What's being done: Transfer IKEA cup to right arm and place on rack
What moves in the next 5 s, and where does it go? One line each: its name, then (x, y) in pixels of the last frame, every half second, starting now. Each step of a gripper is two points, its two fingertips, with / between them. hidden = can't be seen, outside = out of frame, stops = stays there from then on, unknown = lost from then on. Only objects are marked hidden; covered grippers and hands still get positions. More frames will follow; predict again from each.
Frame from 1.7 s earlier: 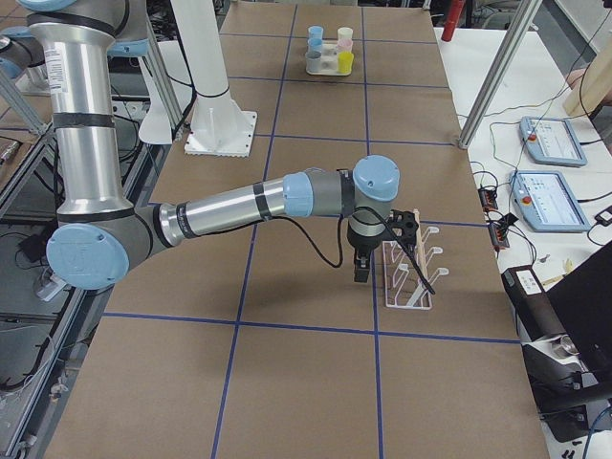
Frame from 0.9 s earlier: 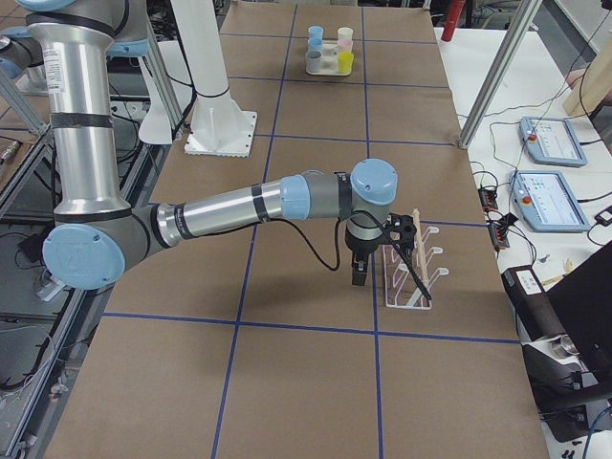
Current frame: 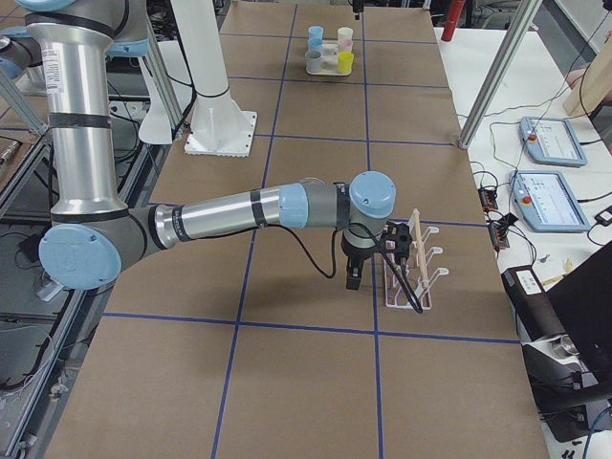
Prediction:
white cup: (344, 35) (344, 35) (344, 35) (344, 35) (344, 35) (351, 24) (357, 12) (361, 3) (355, 18) (350, 33) (345, 40)
robot's left gripper: (360, 11)/(356, 19) (354, 17)/(351, 24) (351, 20)/(347, 27) (348, 25)/(344, 31) (345, 31)/(345, 31) (352, 18)/(351, 18) outside outside outside (354, 21)/(354, 21) (343, 45)/(343, 45)
robot's right gripper: (354, 251)/(351, 283) (353, 251)/(350, 283) (352, 252)/(349, 284) (352, 252)/(349, 284) (352, 250)/(349, 282) (352, 250)/(349, 282) (352, 249)/(349, 281) (354, 245)/(352, 277) (358, 224)/(360, 255) (360, 181)/(359, 208) (356, 136)/(356, 162)

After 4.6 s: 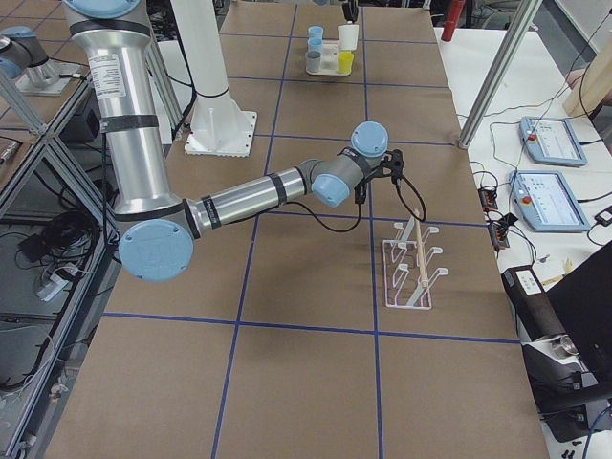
white cup: (348, 37) (344, 41) (341, 44) (337, 42) (334, 31) (332, 27) (330, 27) stops
robot's left gripper: (351, 31)/(351, 31) (342, 48)/(342, 48) (338, 53)/(338, 52) (338, 45)/(338, 45) (333, 37)/(333, 37) (330, 34)/(330, 34) (327, 35)/(327, 34) (326, 36)/(326, 35) (325, 38)/(326, 32) (324, 42)/(327, 23) (326, 42)/(329, 22)
robot's right gripper: (359, 170)/(358, 197) (353, 126)/(353, 152) (338, 93)/(337, 118) (330, 59)/(325, 85) (326, 34)/(320, 59) (327, 26)/(321, 50) (328, 24)/(322, 48) (327, 25)/(321, 47) (324, 27)/(319, 46) stops

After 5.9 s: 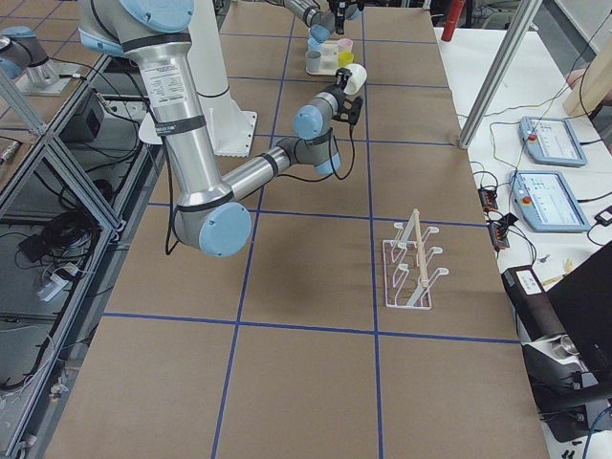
white cup: (353, 78) (377, 127) (375, 159) (378, 184) (390, 200) (401, 215) (401, 219) (400, 222) (397, 227) (396, 230) (395, 232)
robot's left gripper: (341, 32)/(342, 12) (352, 36)/(351, 15) (355, 39)/(355, 18) (354, 40)/(354, 21) (353, 42)/(353, 23) (352, 42)/(353, 23) (352, 42)/(353, 23) (352, 42)/(353, 22) (352, 42)/(352, 22) (353, 42)/(353, 23) (363, 41)/(360, 26)
robot's right gripper: (349, 74)/(345, 92) (372, 121)/(370, 141) (370, 147)/(368, 165) (369, 175)/(371, 191) (386, 191)/(388, 207) (399, 199)/(401, 215) (401, 203)/(403, 219) (399, 206)/(401, 222) (395, 211)/(397, 227) (394, 215)/(396, 231) (395, 205)/(397, 228)

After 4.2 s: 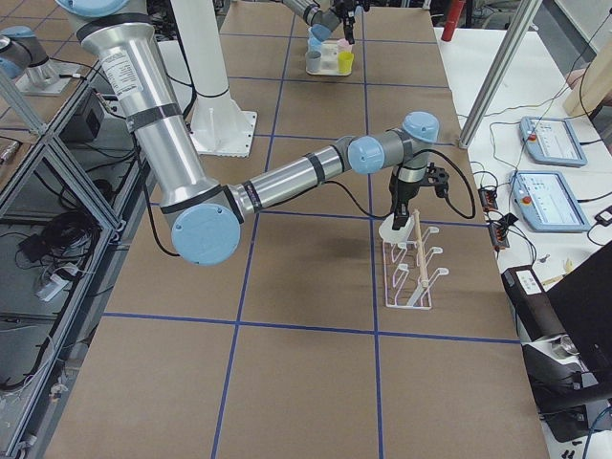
robot's left gripper: (352, 42)/(352, 22) (355, 42)/(354, 24) (369, 37)/(366, 27) (381, 20)/(374, 20) (372, 14)/(364, 23) (348, 14)/(340, 23) (333, 13)/(325, 21) (329, 16)/(323, 24) (326, 20)/(321, 26) (322, 23)/(317, 28) (319, 27)/(315, 32)
robot's right gripper: (393, 213)/(395, 229) (394, 212)/(397, 232) (395, 195)/(396, 219) (380, 175)/(379, 198) (369, 172)/(368, 194) (368, 172)/(366, 194) stops

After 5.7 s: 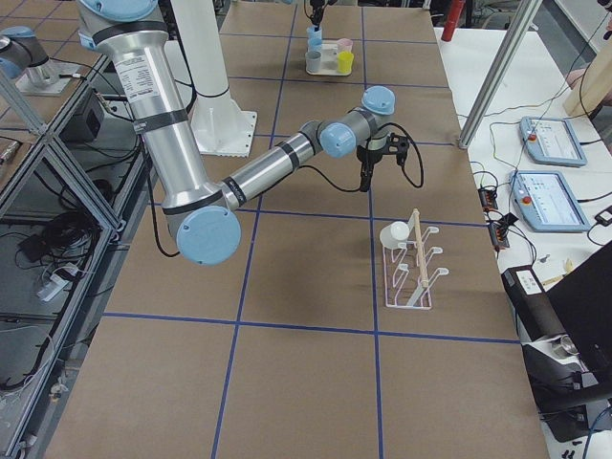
light blue cup: (315, 34) (333, 22) (352, 9) (351, 19) (348, 29) (346, 39) (338, 35) (331, 32) (324, 31) (320, 33) (318, 35)
robot's left gripper: (317, 30)/(317, 30) (330, 13)/(329, 13) (352, 3)/(352, 3) (364, 18)/(364, 18) (352, 40)/(352, 40) (344, 44)/(344, 44) (340, 43)/(340, 43) (327, 38)/(328, 37) (317, 39)/(317, 38) (314, 43)/(314, 42) (311, 46)/(311, 45)
robot's right gripper: (366, 169)/(363, 191) (366, 168)/(363, 190) (362, 162)/(360, 183) (361, 140)/(356, 162) (358, 110)/(351, 134) (349, 77)/(341, 104) (337, 51)/(331, 79) (331, 34)/(324, 61) (328, 28)/(320, 55) (324, 28)/(316, 54) (323, 28)/(315, 53)

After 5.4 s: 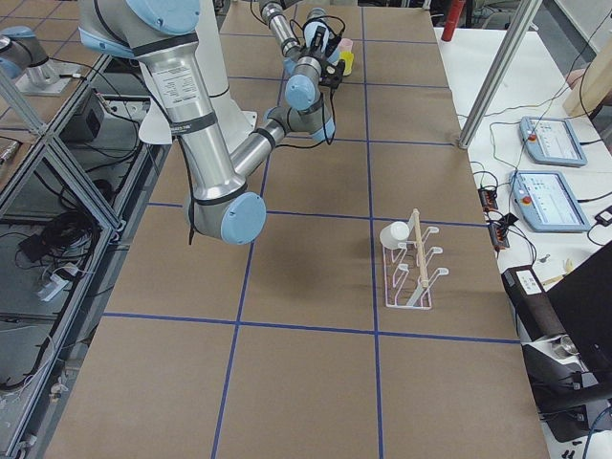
light blue cup: (317, 36) (321, 41) (330, 56) (351, 97) (375, 136) (382, 169) (389, 202) (396, 233) (399, 236) (403, 240) (405, 244)
robot's left gripper: (310, 45)/(310, 44) (308, 49)/(315, 37) (322, 49)/(331, 30) (344, 48)/(347, 30) (366, 45)/(365, 33) (382, 27)/(378, 20) (384, 12)/(380, 10) (379, 10)/(374, 8) stops
robot's right gripper: (322, 30)/(316, 50) (322, 31)/(316, 50) (334, 46)/(328, 65) (350, 86)/(347, 106) (372, 127)/(371, 147) (387, 159)/(387, 177) (394, 203)/(394, 223) (404, 221)/(404, 241) (405, 224)/(404, 244) (410, 229)/(409, 249) (411, 233)/(410, 253)

